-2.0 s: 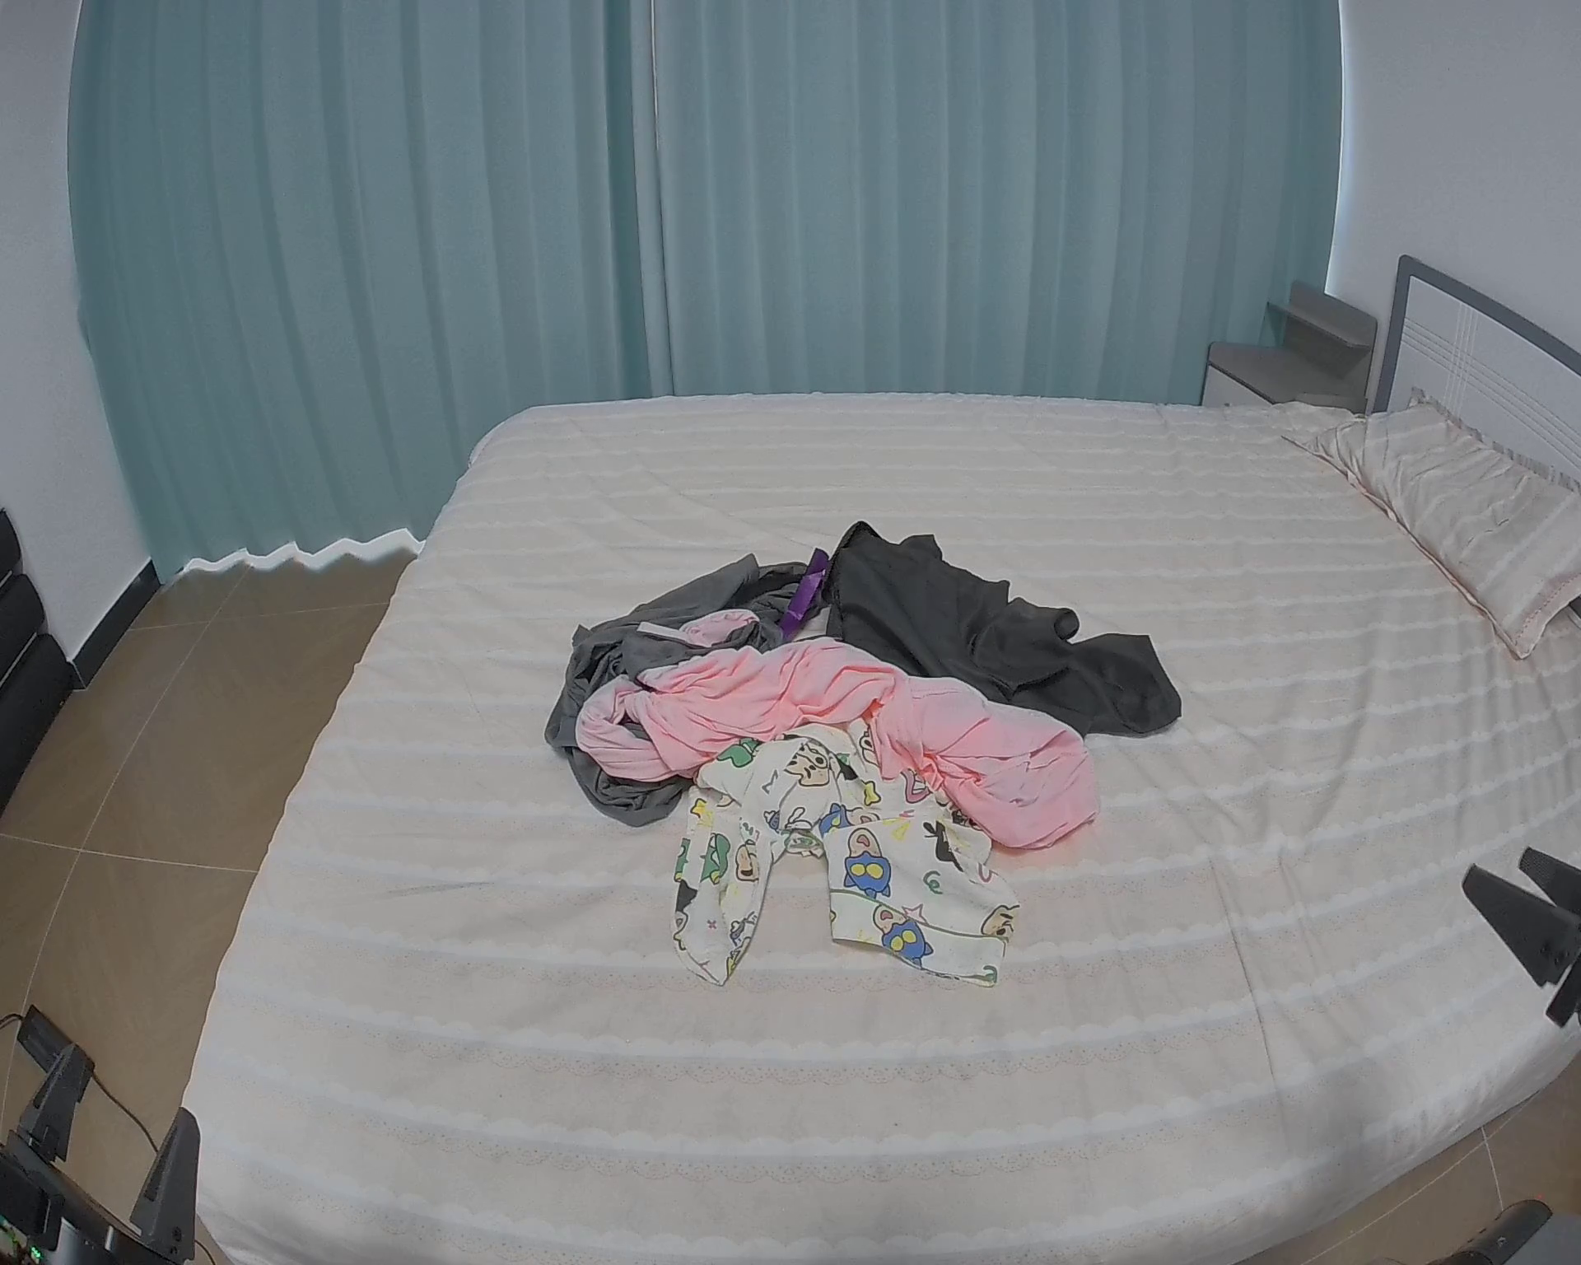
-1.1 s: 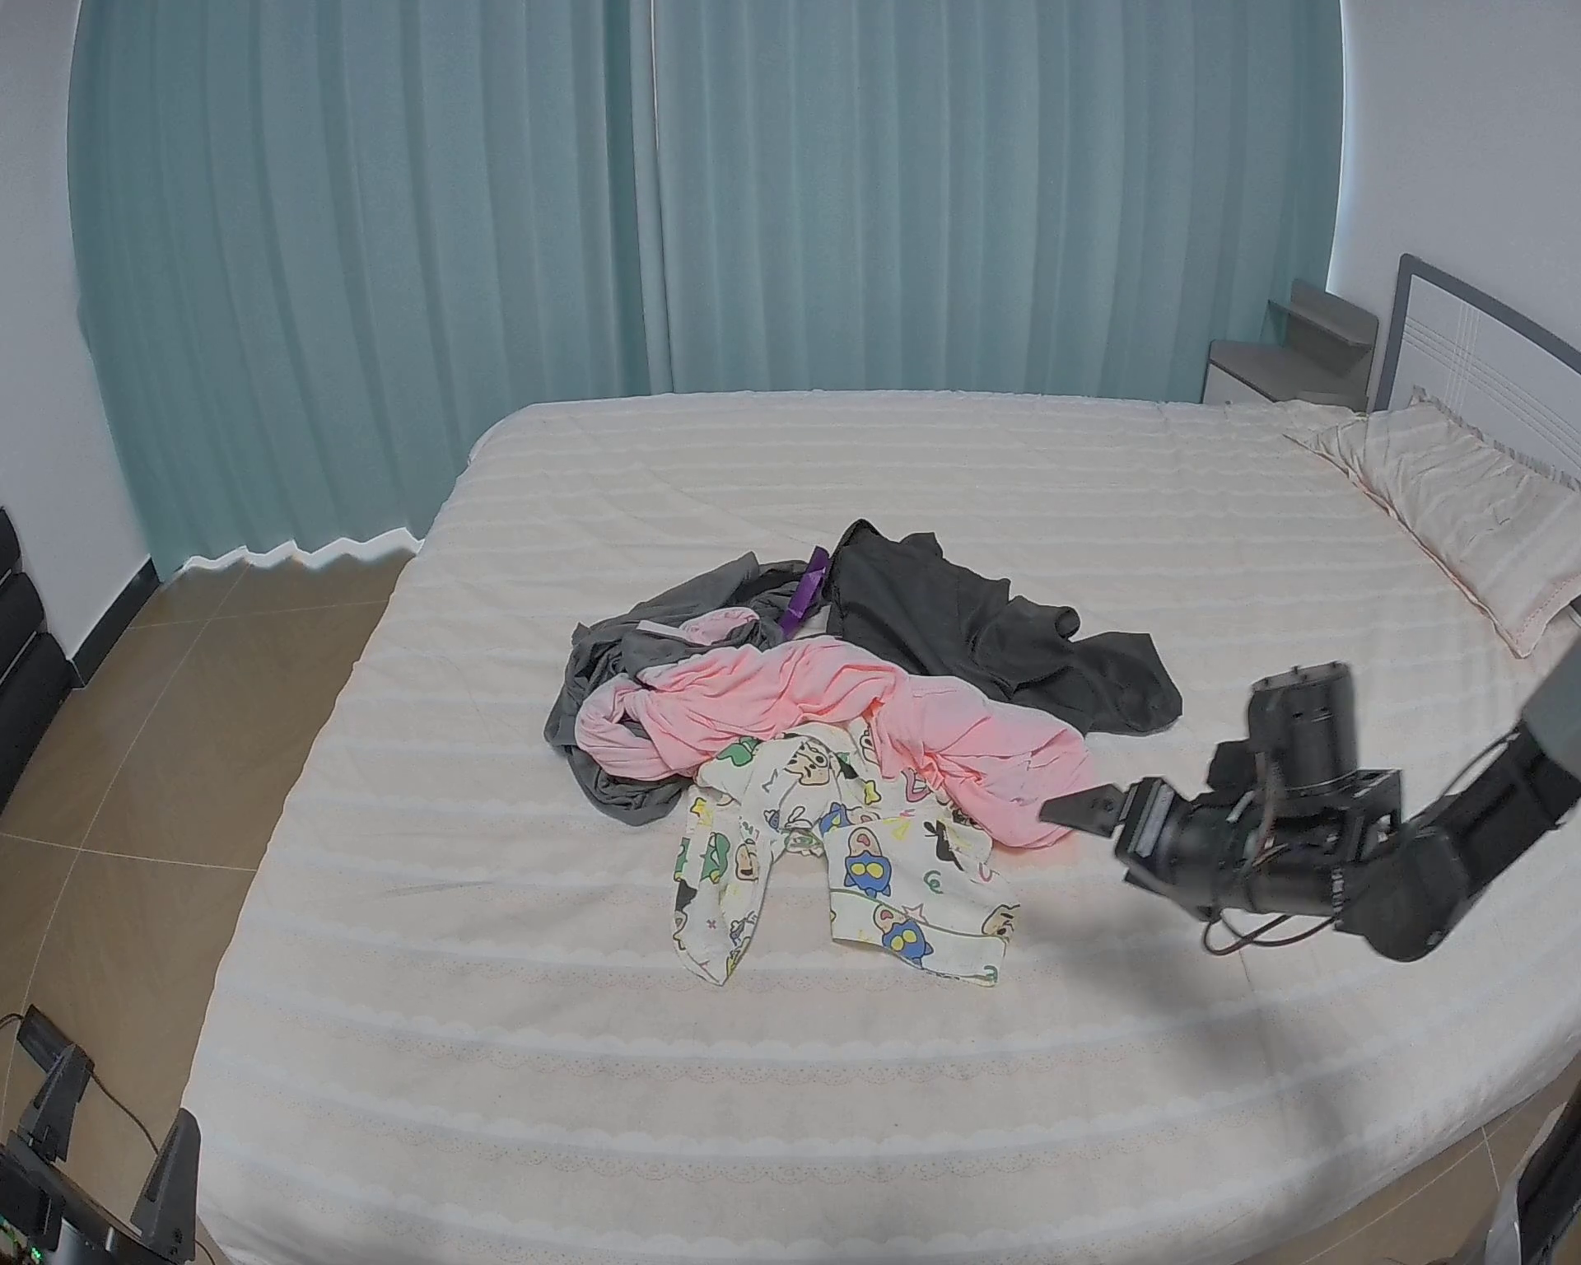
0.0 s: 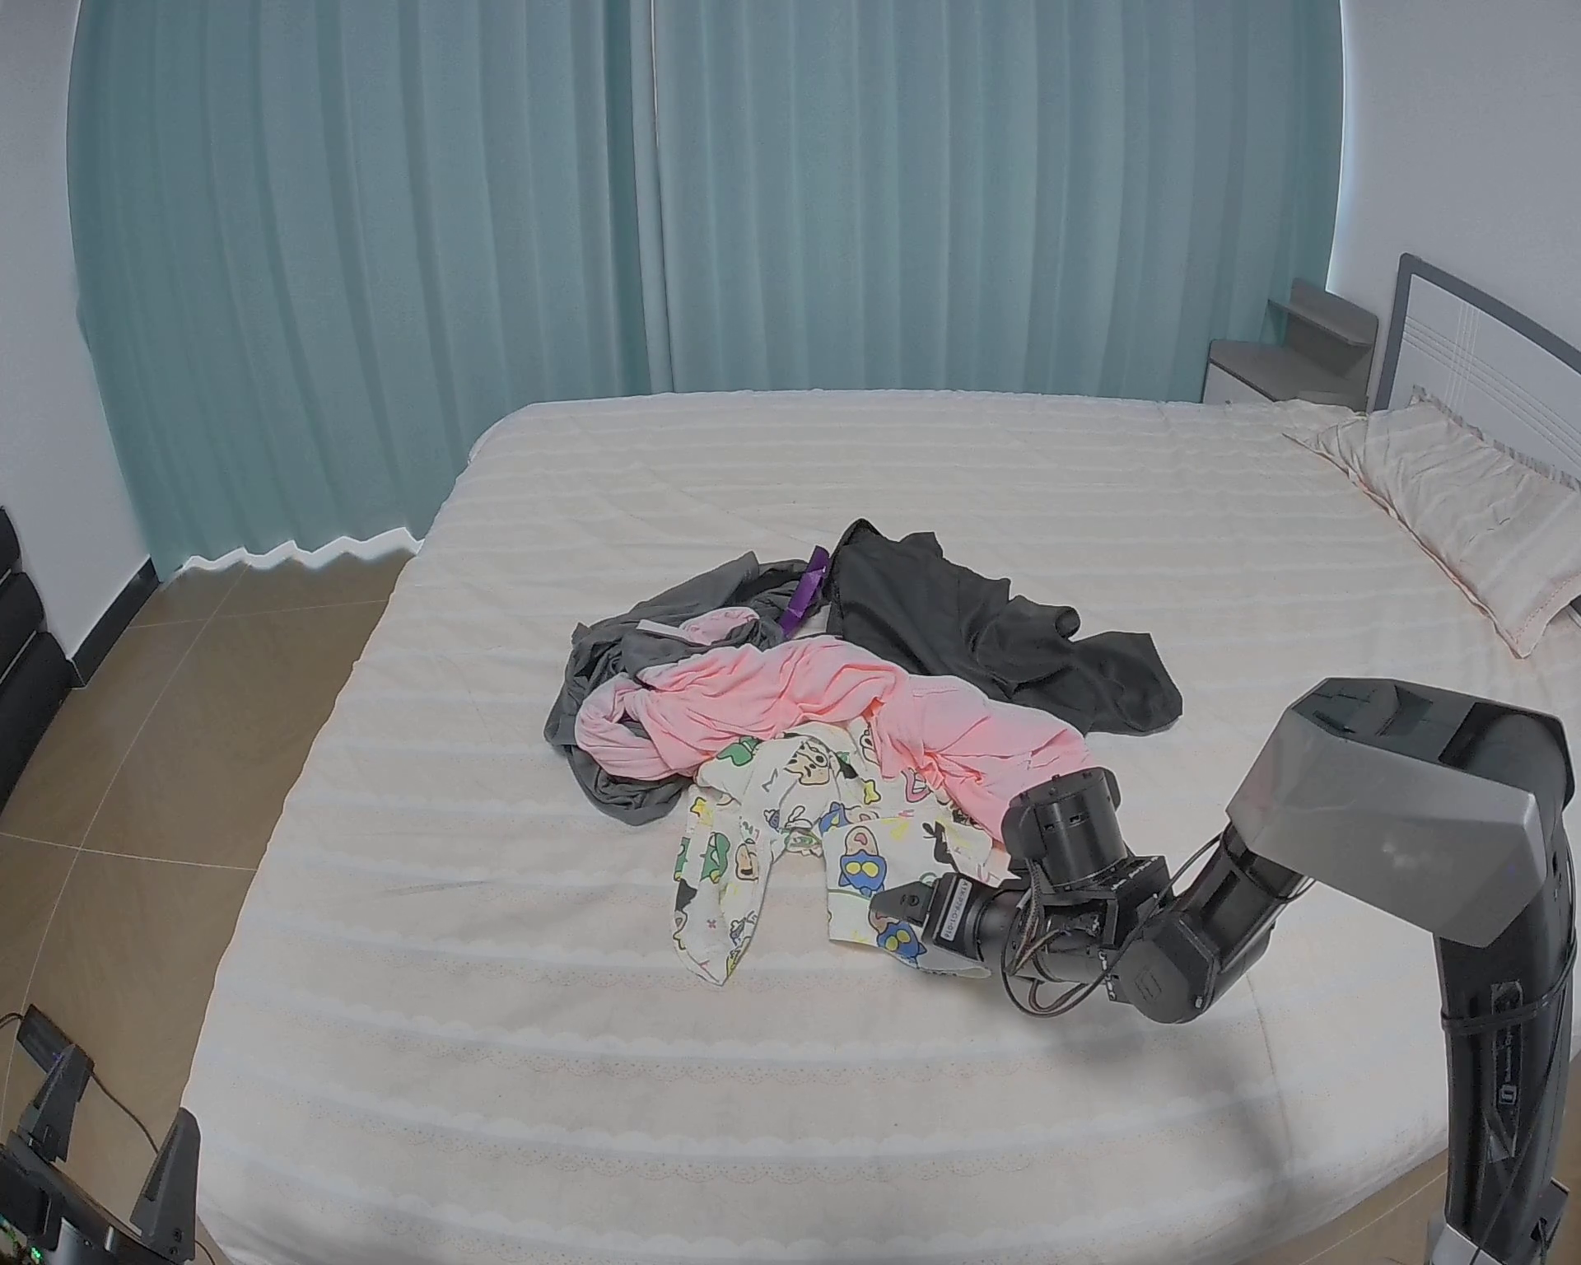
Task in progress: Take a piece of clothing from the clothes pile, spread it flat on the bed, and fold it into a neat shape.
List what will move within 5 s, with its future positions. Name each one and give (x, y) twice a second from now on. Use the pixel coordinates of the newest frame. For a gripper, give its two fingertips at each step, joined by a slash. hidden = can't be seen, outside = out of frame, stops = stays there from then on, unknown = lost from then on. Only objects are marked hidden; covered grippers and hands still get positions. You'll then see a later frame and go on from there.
cartoon print pajama shirt: (840, 835) (838, 834) (848, 834) (872, 828) (903, 817) (940, 807) (985, 799) (1030, 791) (1050, 805) (1031, 855) (1013, 904)
pink garment: (852, 729) (852, 729) (853, 728) (850, 729) (839, 735) (832, 742) (830, 751) (829, 761) (830, 767) (838, 769) (845, 771)
robot's left gripper: (82, 1050)/(184, 1111) (81, 1050)/(184, 1111) (81, 1050)/(185, 1112) (76, 1045)/(194, 1121) (72, 900)/(168, 998) (407, 899)/(523, 1006) (672, 909)/(807, 971) (722, 940)/(856, 977) (703, 947)/(828, 970) (735, 959)/(741, 959) (657, 841)/(663, 839)
robot's right gripper: (880, 901)/(973, 940) (922, 928)/(928, 929) (964, 931)/(969, 933) (1047, 891)/(1051, 893) (1119, 785)/(1121, 787) (1216, 624)/(1215, 627) (1281, 512)/(1279, 516) (1290, 439)/(1288, 443) (1300, 389)/(1296, 394) (1279, 460)/(1278, 465) (1215, 651)/(1217, 655)

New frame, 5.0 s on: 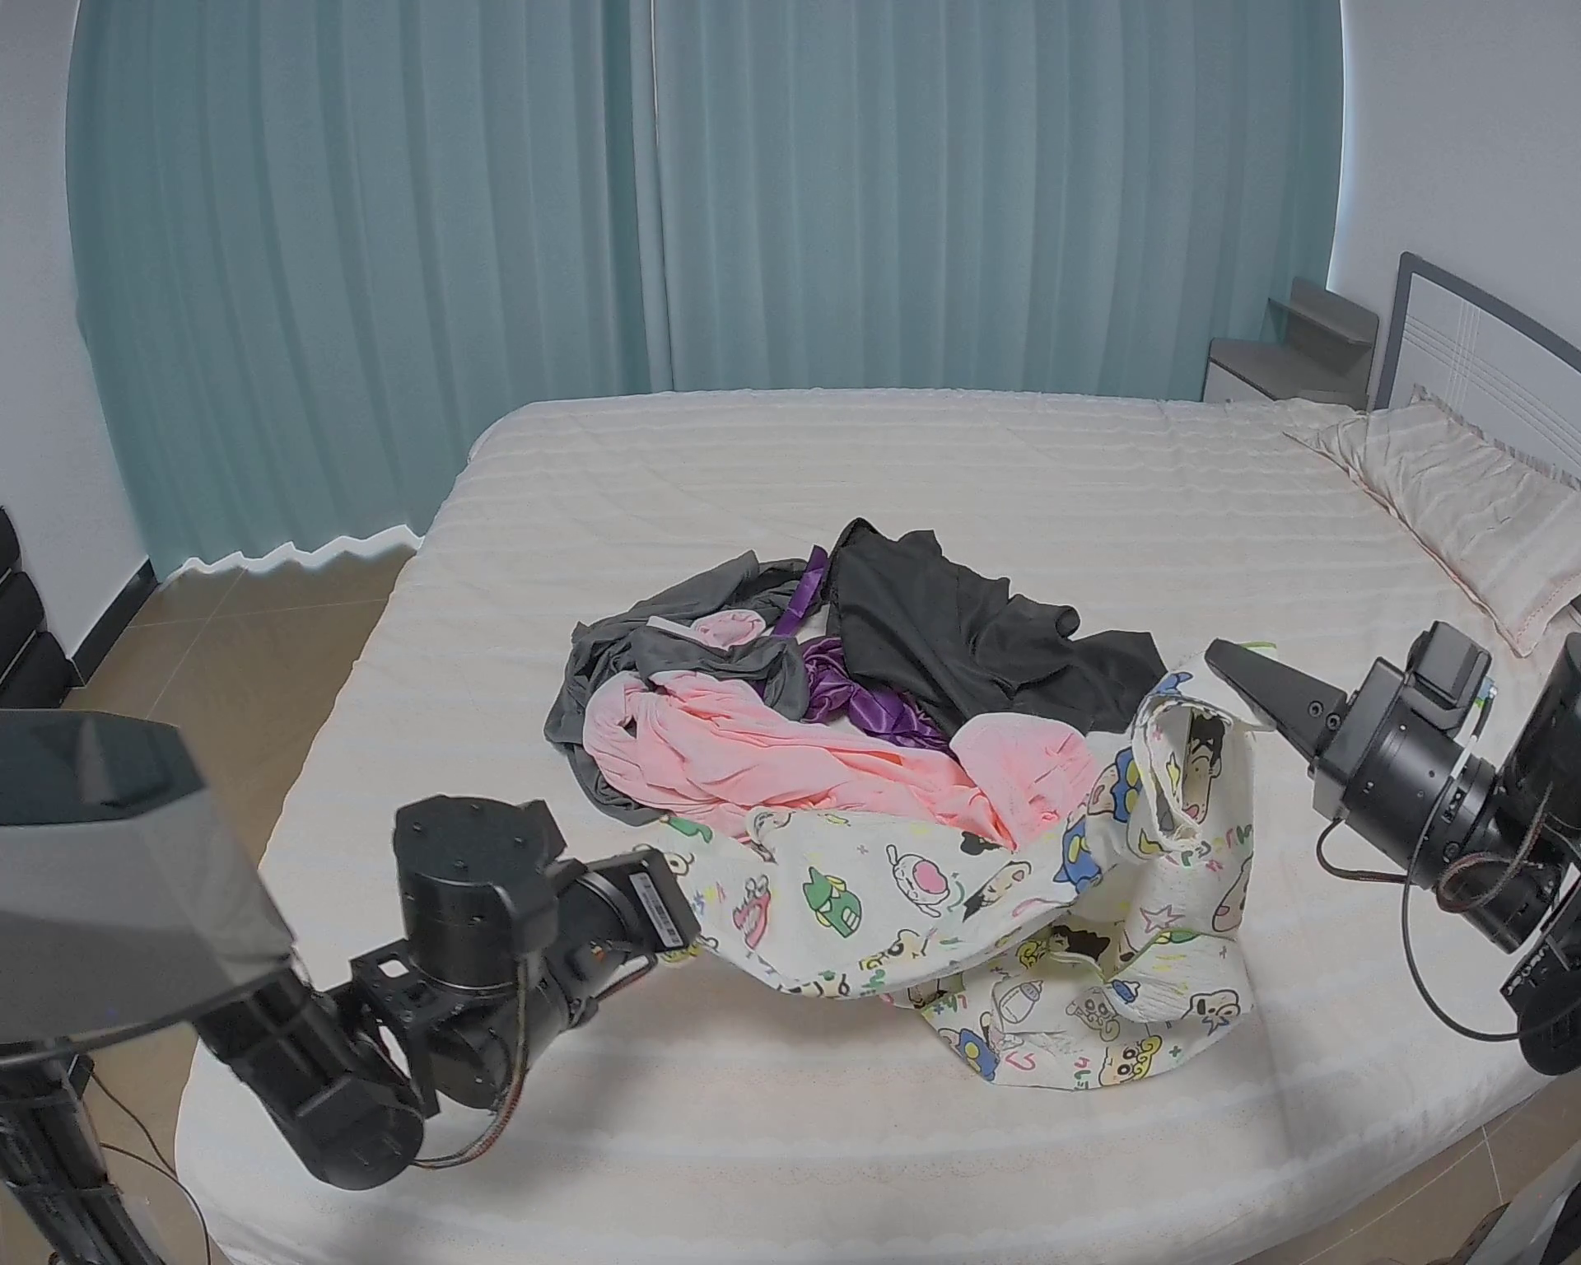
cartoon print pajama shirt: (1013, 904) (923, 796) (876, 912) (873, 982) (890, 973) (898, 957) (889, 944) (870, 934) (823, 934) (815, 939) (808, 944)
pink garment: (845, 771) (845, 771) (847, 777) (847, 778) (843, 753) (848, 740) (795, 739) (701, 744) (600, 749) (515, 749) (429, 749)
robot's left gripper: (657, 841)/(663, 839) (603, 611)/(610, 608) (647, 670)/(653, 665) (676, 832)/(683, 830) (700, 868)/(707, 866) (707, 849)/(713, 845) (707, 811)/(713, 807) (705, 812)/(711, 808) (690, 793)/(696, 789) stops
robot's right gripper: (1215, 651)/(1217, 655) (1195, 436)/(1196, 443) (1123, 669)/(1123, 675) (1128, 803)/(1129, 807) (1131, 839)/(1132, 843) (1140, 820)/(1140, 824) (1163, 780)/(1164, 785) (1182, 749)/(1182, 753) (1194, 732)/(1194, 737) (1206, 713)/(1206, 718) (1211, 707)/(1211, 712)

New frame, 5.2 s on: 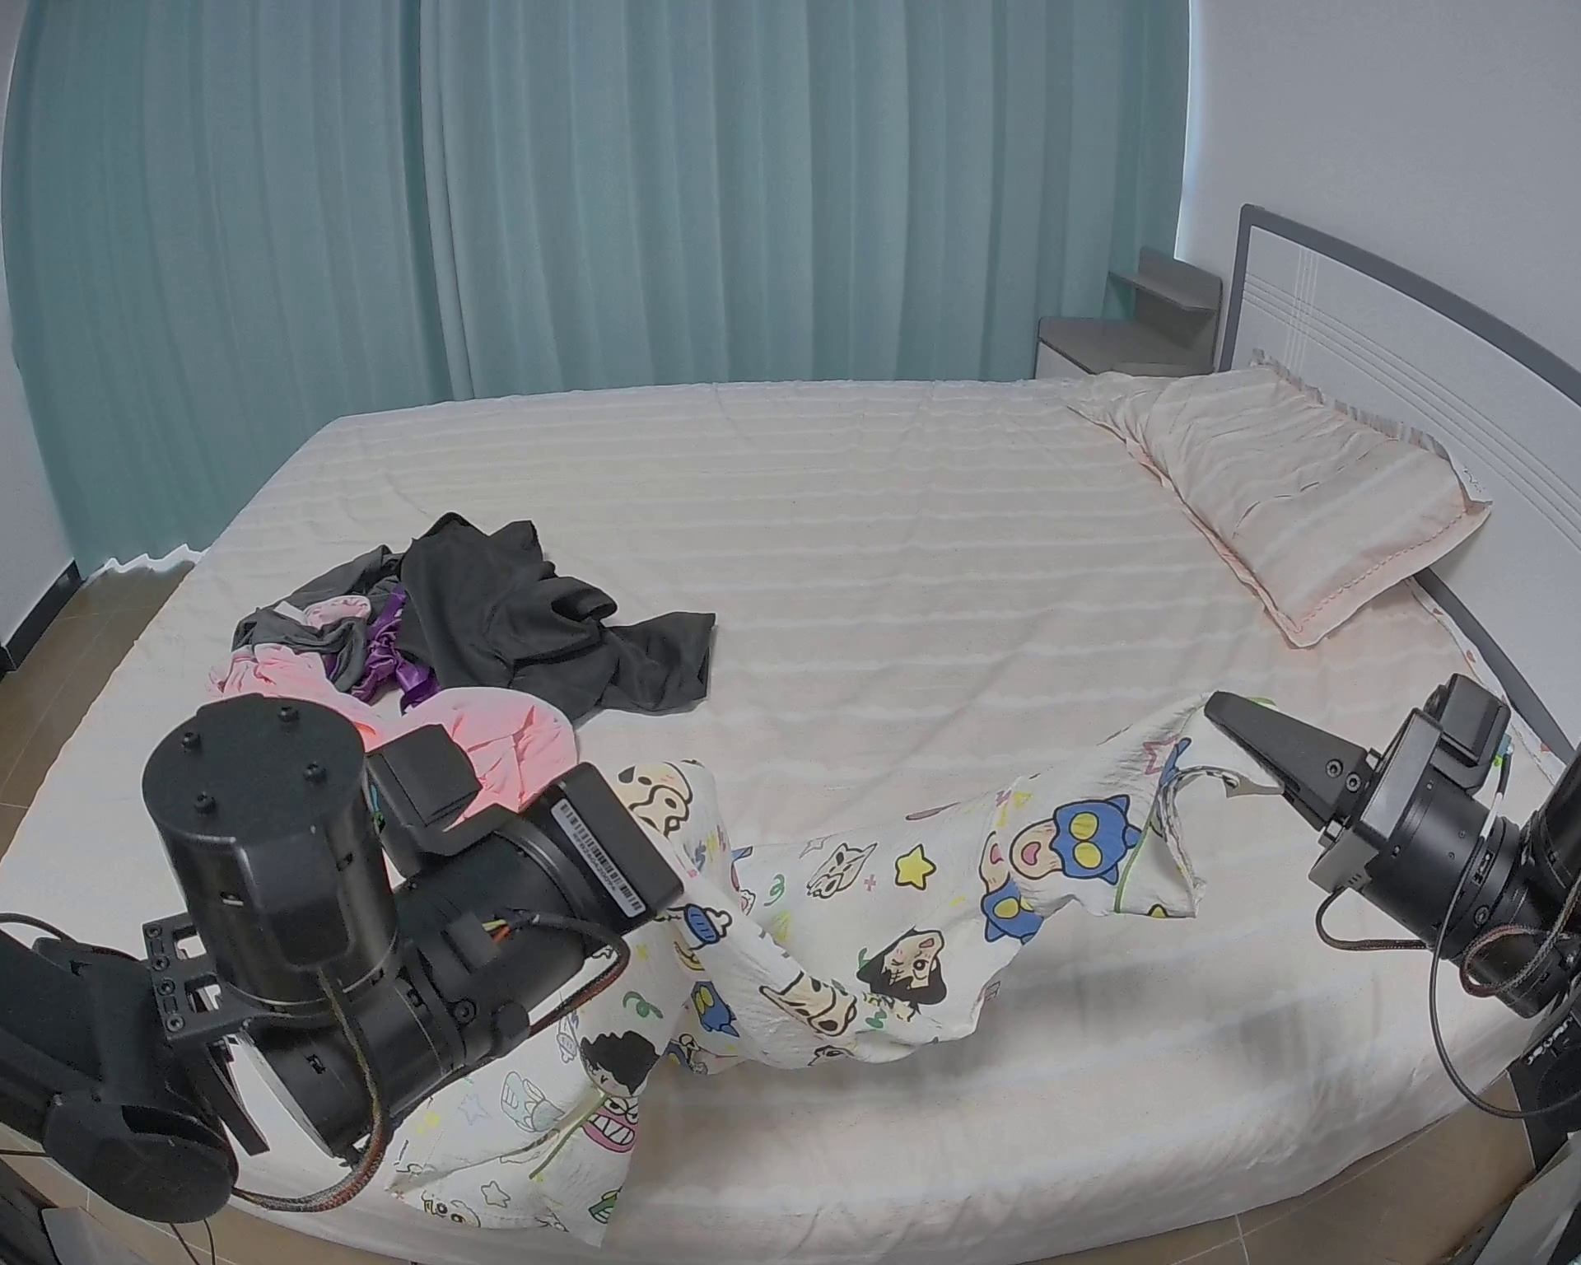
cartoon print pajama shirt: (805, 946) (812, 941) (818, 933) (839, 917) (855, 912) (861, 905) (860, 863) (841, 848) (847, 909) (847, 944) (835, 973)
pink garment: (395, 749) (318, 749) (273, 747) (278, 718) (298, 683) (306, 672) (303, 674) (284, 697) (259, 753) (247, 788) (247, 788)
robot's left gripper: (687, 787)/(692, 783) (680, 784)/(685, 780) (670, 756)/(675, 751) (630, 743)/(635, 738) (456, 687)/(460, 682) (280, 578)/(283, 572) (344, 613)/(349, 608) (435, 600)/(440, 595) (522, 634)/(527, 630) (587, 709)/(592, 706) (594, 746)/(607, 736)
robot's right gripper: (1218, 703)/(1217, 708) (1229, 694)/(1228, 698) (1236, 688)/(1236, 694) (1280, 664)/(1279, 668) (1414, 635)/(1409, 637) (1541, 351)/(1535, 357) (1358, 293)/(1357, 299) (1250, 339)/(1253, 344) (1203, 394)/(1206, 399) (1173, 526)/(1176, 530) (1120, 597)/(1129, 608)

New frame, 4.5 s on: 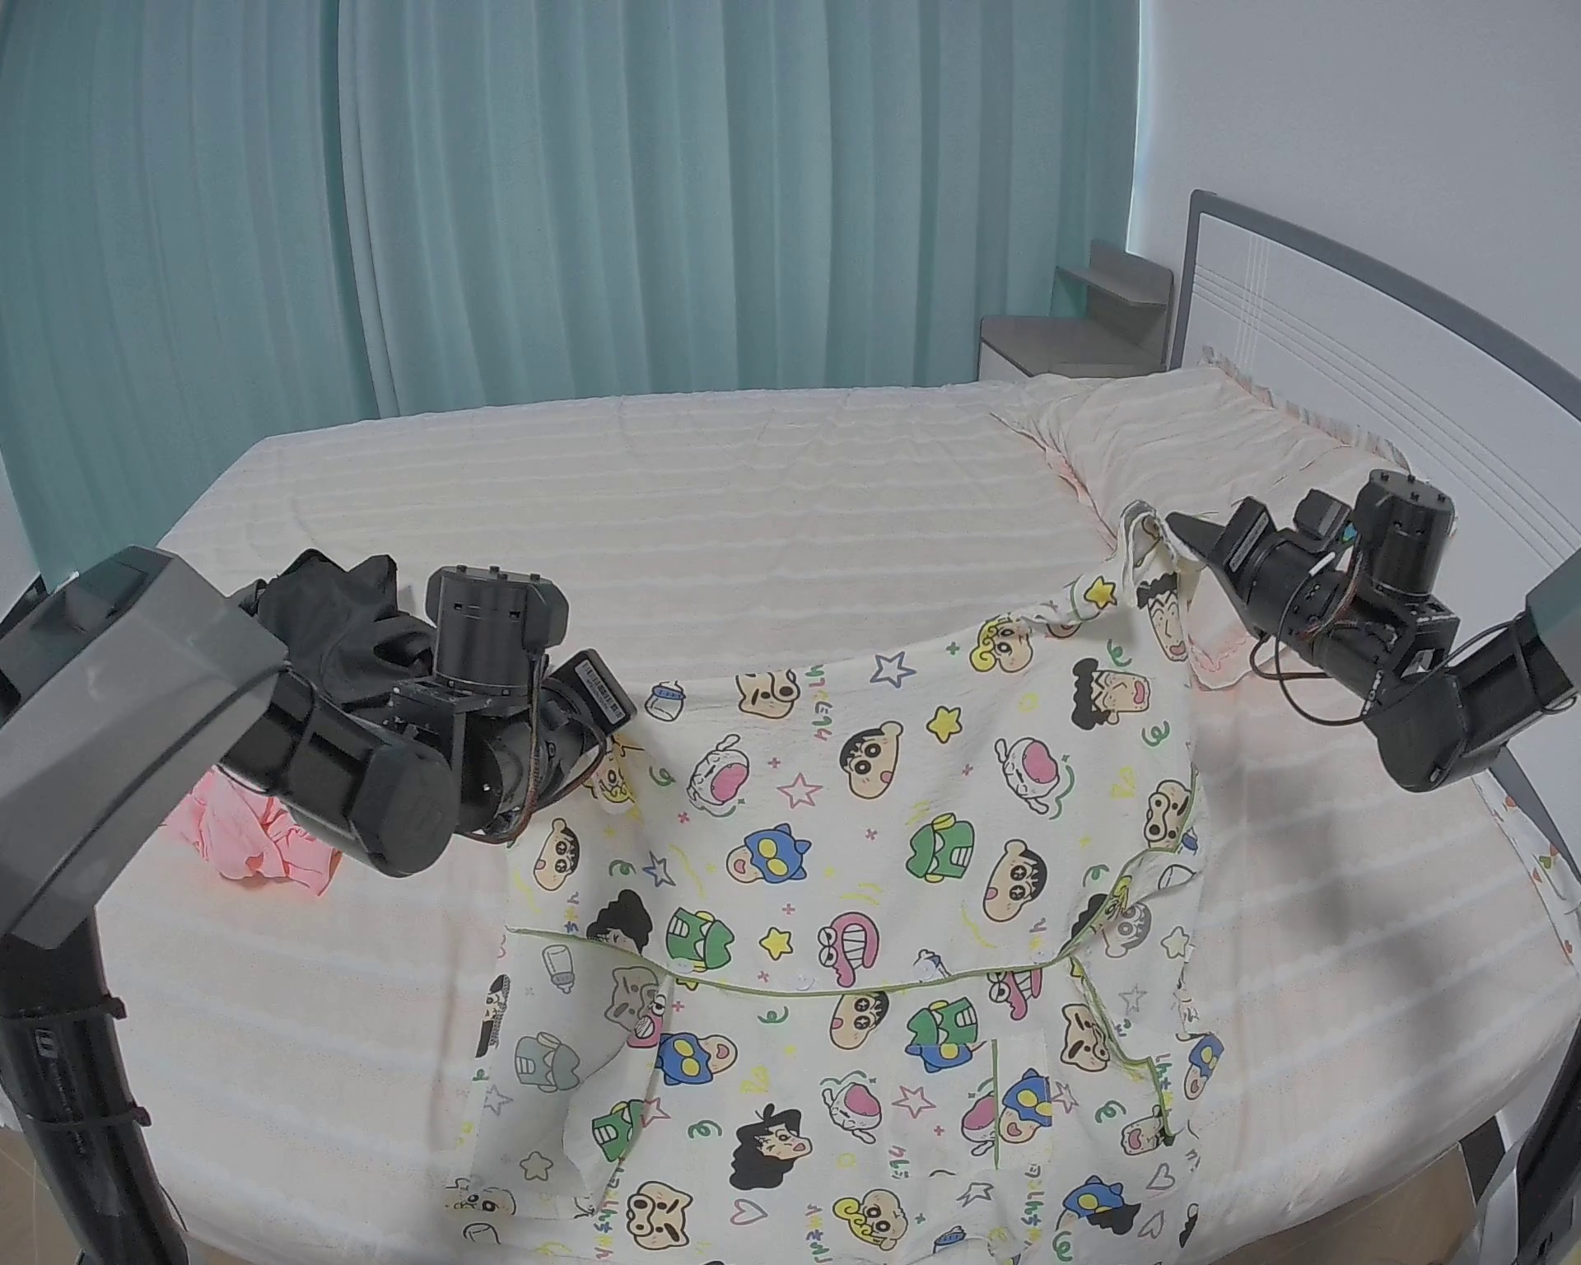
cartoon print pajama shirt: (847, 944) (835, 973) (825, 998) stops
robot's left gripper: (587, 709)/(592, 706) (594, 746)/(607, 736) (511, 768)/(582, 699) (463, 752)/(527, 672) (430, 810)/(490, 710) (417, 871)/(470, 758) (415, 878)/(468, 762) stops
robot's right gripper: (1173, 526)/(1176, 530) (1120, 597)/(1129, 608) (1083, 579)/(1137, 646) (1128, 668)/(1183, 733) (1202, 816)/(1257, 866) (1205, 899)/(1283, 900) (1116, 951)/(1207, 922) (1129, 945)/(1218, 921) (1102, 972)/(1193, 944) (1098, 980)/(1170, 960) (1144, 954)/(1149, 953)

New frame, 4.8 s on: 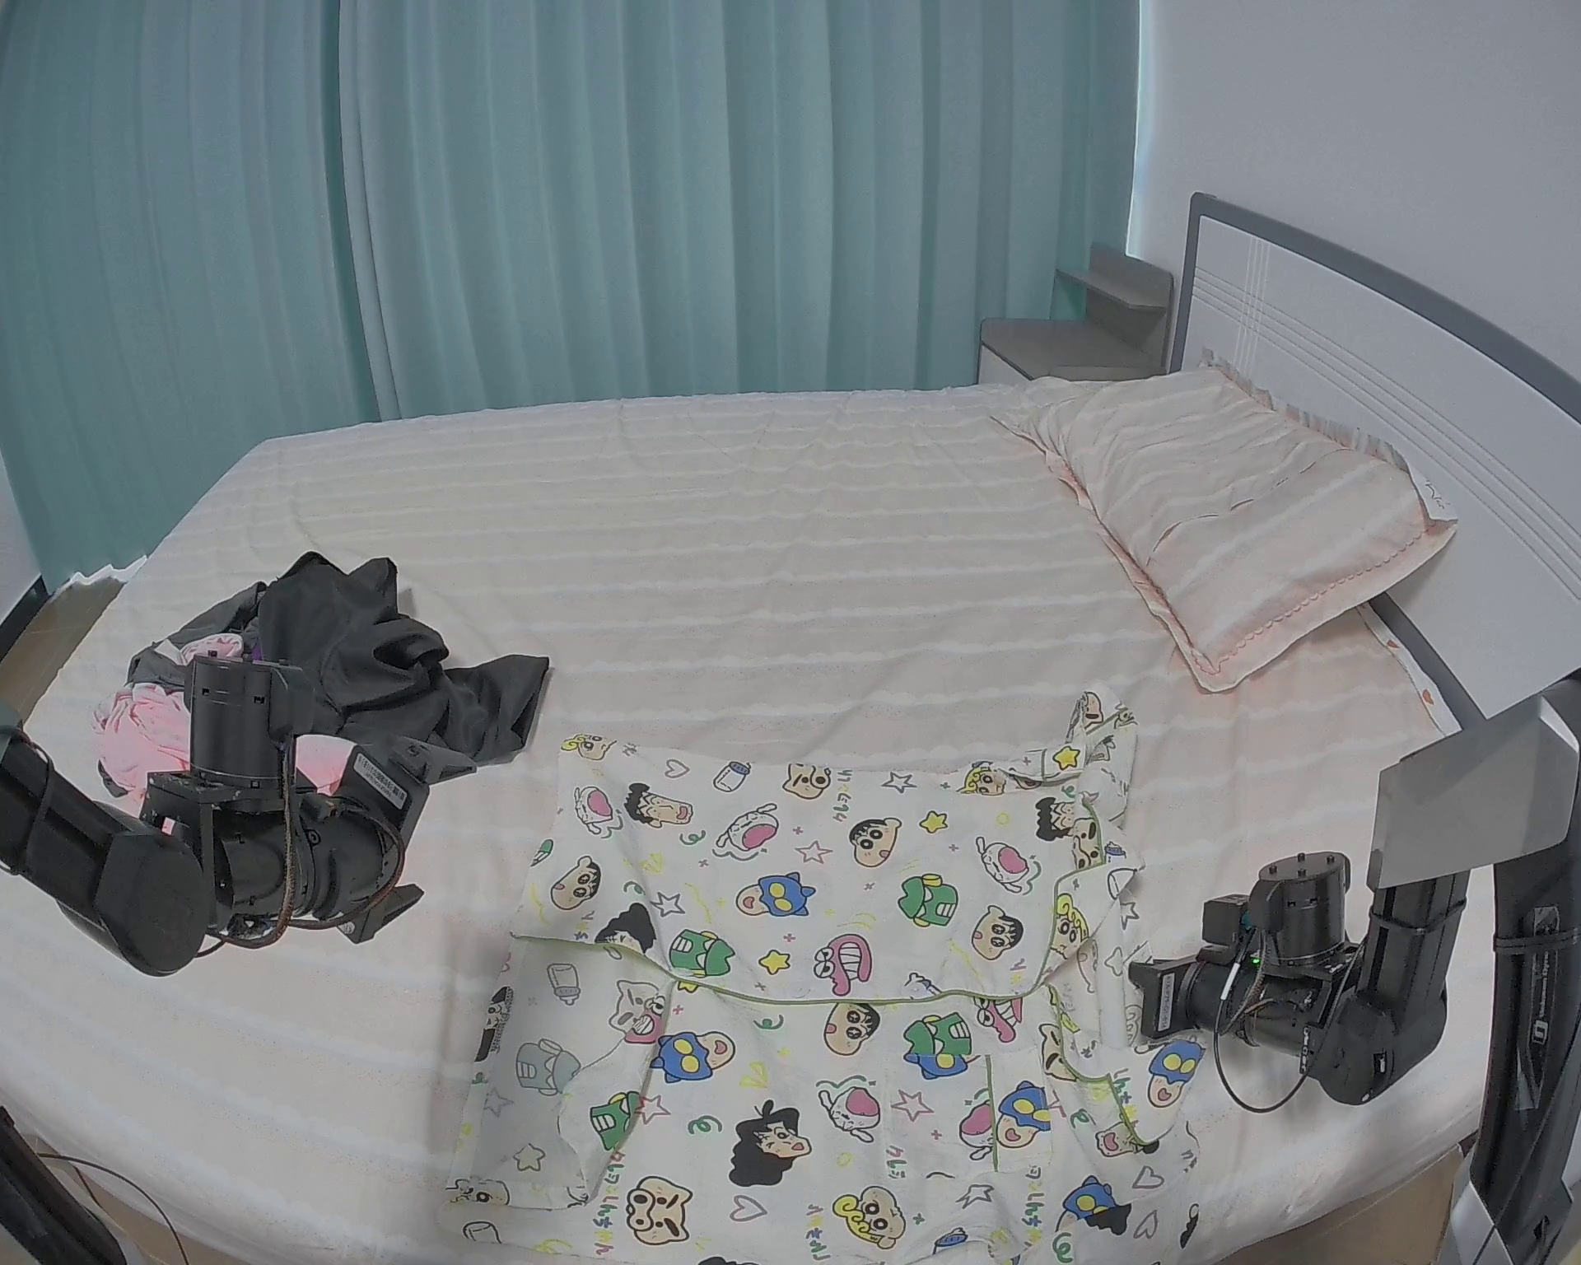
cartoon print pajama shirt: (825, 998) (834, 998) (857, 1001) (872, 1002) stops
robot's left gripper: (419, 887)/(470, 770) (419, 887)/(470, 771) (421, 888)/(472, 772) (423, 903)/(476, 787) (498, 1002)/(567, 895) (558, 1105)/(643, 1010) (566, 1139)/(661, 1057) (586, 1133)/(686, 1056) (615, 1086)/(619, 1082) (564, 1026)/(568, 1023) (528, 998)/(532, 995)
robot's right gripper: (1134, 967)/(1138, 966) (1203, 937)/(1207, 936) (1275, 918)/(1279, 918) (1293, 910)/(1309, 912) (1294, 871)/(1363, 898) (1318, 825)/(1371, 893) (1304, 833)/(1357, 902) (1301, 833)/(1354, 901) (1299, 834)/(1352, 903) (1293, 836)/(1347, 903) (1288, 840)/(1343, 906)

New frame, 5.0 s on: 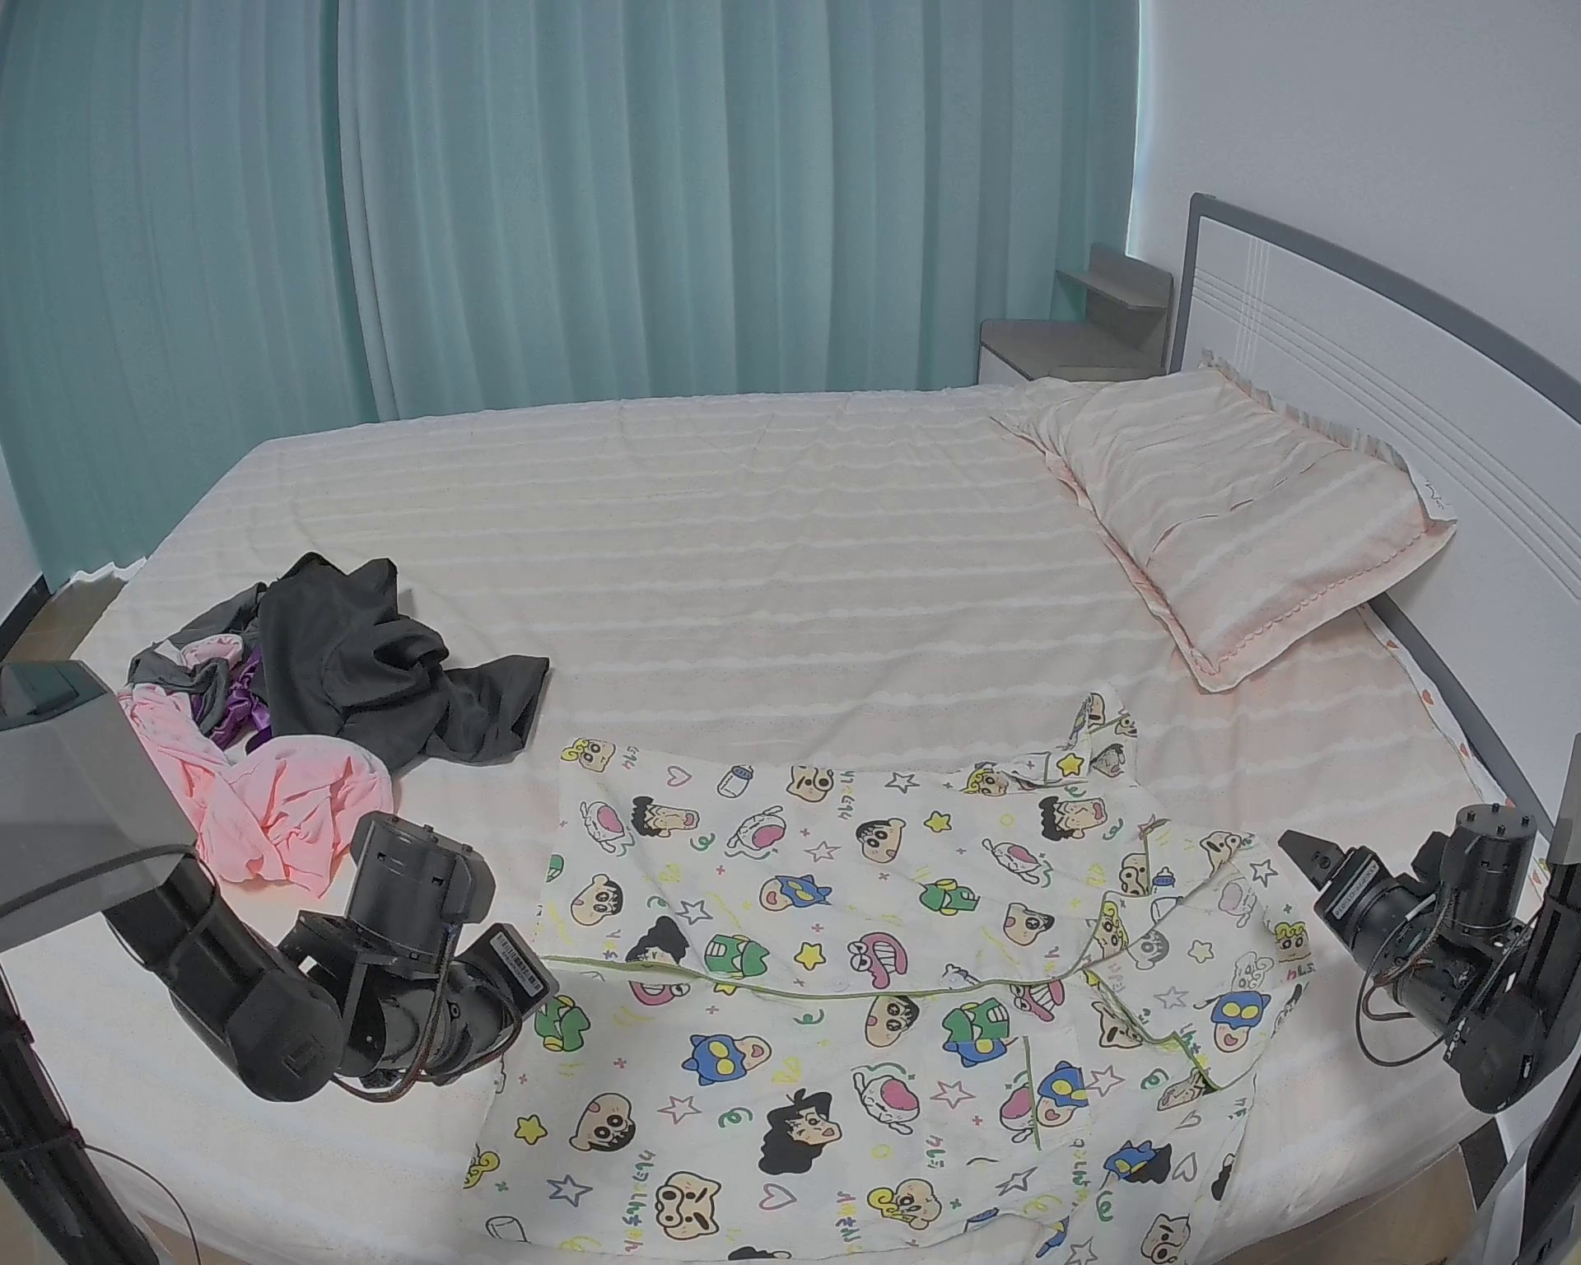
robot's left gripper: (528, 998)/(532, 995) (500, 1017)/(543, 978) (444, 1003)/(513, 911) (436, 1002)/(486, 891) (448, 1010)/(486, 887) (449, 1016)/(485, 892) stops
robot's right gripper: (1288, 840)/(1343, 906) (1284, 843)/(1340, 909) (1274, 802)/(1325, 874) (1175, 663)/(1230, 748) (1075, 655)/(1134, 733) (1046, 699)/(1115, 760) (980, 725)/(1056, 774) (999, 609)/(1069, 665) (1051, 671)/(1121, 722) (1051, 699)/(1120, 744) (1102, 694)/(1105, 696)

